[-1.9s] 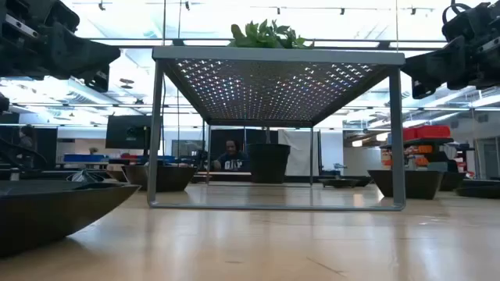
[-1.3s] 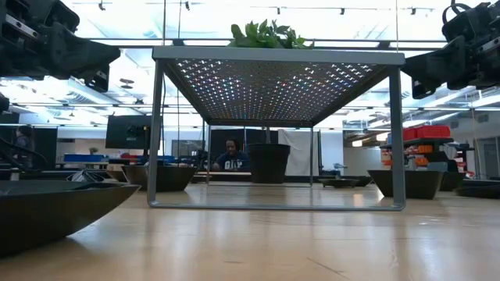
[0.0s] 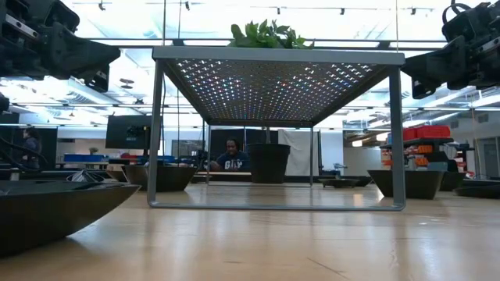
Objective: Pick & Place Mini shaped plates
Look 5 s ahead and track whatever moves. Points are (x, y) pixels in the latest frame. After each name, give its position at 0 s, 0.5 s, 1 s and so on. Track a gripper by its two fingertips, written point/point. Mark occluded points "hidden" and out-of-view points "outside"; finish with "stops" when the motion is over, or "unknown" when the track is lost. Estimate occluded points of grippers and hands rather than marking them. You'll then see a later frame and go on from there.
robot's left gripper: (119, 54)/(117, 52) (119, 54)/(117, 52) (119, 54)/(117, 52) (119, 54)/(117, 52) (121, 45)/(119, 43) outside outside outside outside outside outside
robot's right gripper: (398, 66)/(397, 67) (398, 66)/(397, 67) (398, 66)/(397, 67) (398, 66)/(397, 67) (397, 58)/(396, 59) (398, 32)/(397, 34) outside outside outside outside outside

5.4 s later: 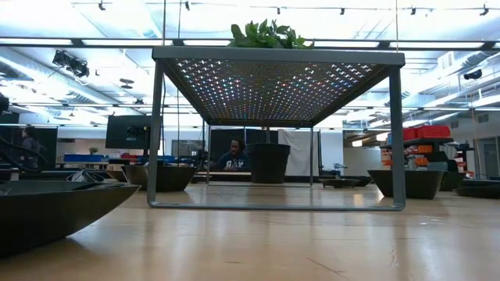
robot's right gripper: outside outside outside outside outside (484, 3)/(482, 5) (462, 0)/(460, 1) (445, 12)/(443, 13) (439, 27)/(437, 28) (453, 33)/(447, 33) (462, 30)/(434, 33)

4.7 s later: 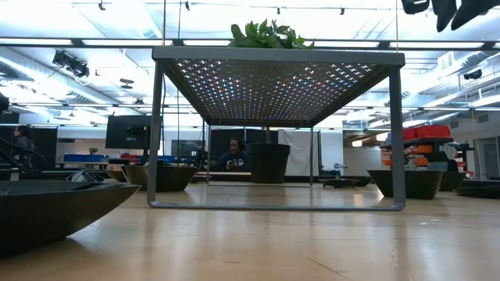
black square mini bowl: (405, 184) (405, 184) (405, 184) (405, 184) (405, 184) (405, 184) (405, 184) (405, 184) (403, 184) (405, 179) (414, 158)
robot's right gripper: (454, 29)/(441, 31) (465, 36)/(429, 40) (465, 53)/(427, 58) (477, 109)/(435, 109) (474, 158)/(434, 153) (453, 177)/(418, 170) (453, 191)/(418, 183) (448, 190)/(429, 186) (441, 188)/(435, 187) (438, 179)/(437, 179) (445, 157)/(445, 157)

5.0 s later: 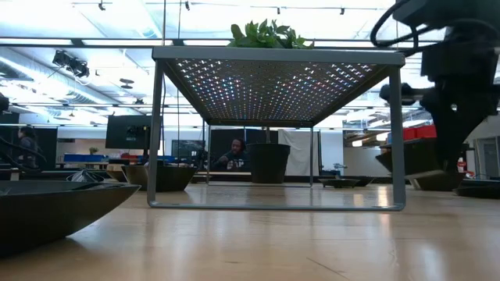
black square mini bowl: (414, 158) (412, 93) (384, 39) (343, 9) (299, 1) (258, 5) (233, 21) (230, 30) stops
robot's right gripper: (445, 157)/(445, 157) (439, 91)/(439, 91) (412, 24)/(412, 24) (379, 6)/(379, 6) outside (295, 5)/(295, 4) (268, 36)/(268, 36) (267, 51)/(266, 51) (269, 57)/(268, 57) stops

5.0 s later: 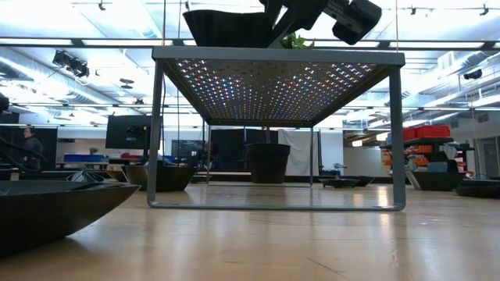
black square mini bowl: (229, 34) (224, 38) (219, 37) stops
robot's right gripper: (266, 56)/(265, 56) (270, 58)/(262, 54) (270, 42)/(255, 33) (279, 1)/outside (329, 15)/(315, 9) (374, 58)/(362, 58) (399, 79)/(388, 81) (428, 82)/(417, 84) (440, 120)/(431, 120) (444, 131)/(435, 131) (435, 135)/(427, 134)

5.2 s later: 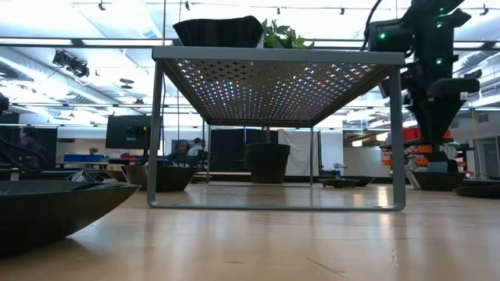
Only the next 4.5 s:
black square mini bowl: (436, 180) (436, 180) (436, 180) (436, 180) (436, 180) (436, 180) (436, 180) (436, 180) (433, 180) (424, 163)
robot's right gripper: (436, 141)/(427, 140) (432, 156)/(424, 153) (423, 159)/(422, 157) (411, 159)/(419, 158) (399, 158)/(416, 155) (402, 171)/(423, 168) (402, 176)/(422, 174) (409, 176)/(416, 175) (411, 176)/(412, 176) (406, 155)/(406, 155)

